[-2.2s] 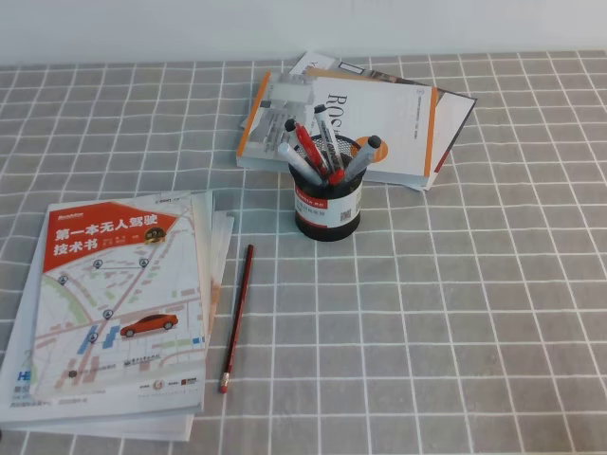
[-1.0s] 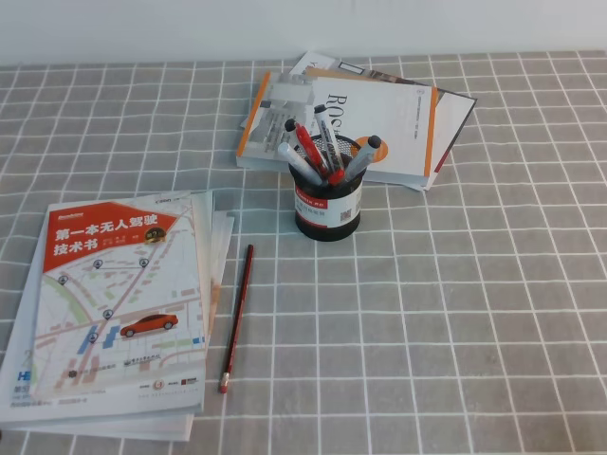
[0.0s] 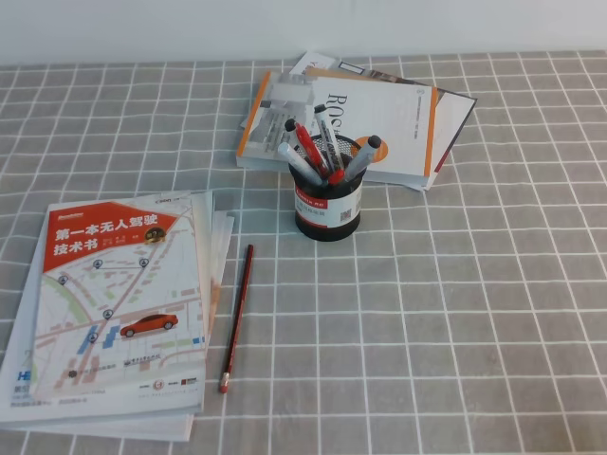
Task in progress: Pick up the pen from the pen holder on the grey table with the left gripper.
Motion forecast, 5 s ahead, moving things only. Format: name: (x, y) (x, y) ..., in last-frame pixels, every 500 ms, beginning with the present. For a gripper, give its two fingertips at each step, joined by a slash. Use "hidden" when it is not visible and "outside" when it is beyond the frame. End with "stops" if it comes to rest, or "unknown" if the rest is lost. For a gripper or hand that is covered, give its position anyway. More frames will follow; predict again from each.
white marker pen: (312, 177) (312, 177) (312, 177) (312, 177) (312, 177) (312, 177) (308, 140) (301, 78) (285, 152) (266, 259) (253, 323)
black robot gripper: outside outside (169, 245)/(174, 191) (285, 191)/(280, 159) (291, 179)/(288, 155) (297, 168)/(296, 150) (298, 130)/(297, 114) (296, 74)/(293, 57) (284, 134)/(274, 119) (268, 223)/(252, 210) (263, 269)/(242, 260)

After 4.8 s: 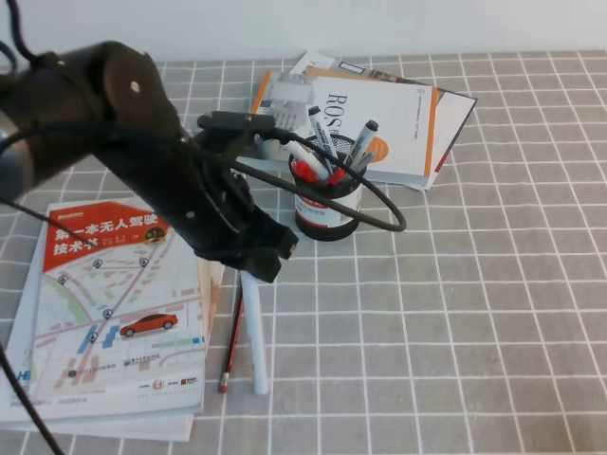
white marker pen: (254, 324) (251, 321) (244, 319) (236, 317) (234, 313) (236, 320) stops
red and black pencil: (237, 318) (237, 318) (231, 317) (222, 314) stops
black robot gripper: (259, 276)/(238, 265) (269, 258)/(248, 251) (272, 258)/(250, 252) (266, 257)/(244, 251) (260, 250)/(238, 246) (267, 258)/(234, 254) (252, 221)/(222, 217) (194, 232)/(166, 220) (38, 398)/(52, 373) (8, 417)/(23, 385) outside

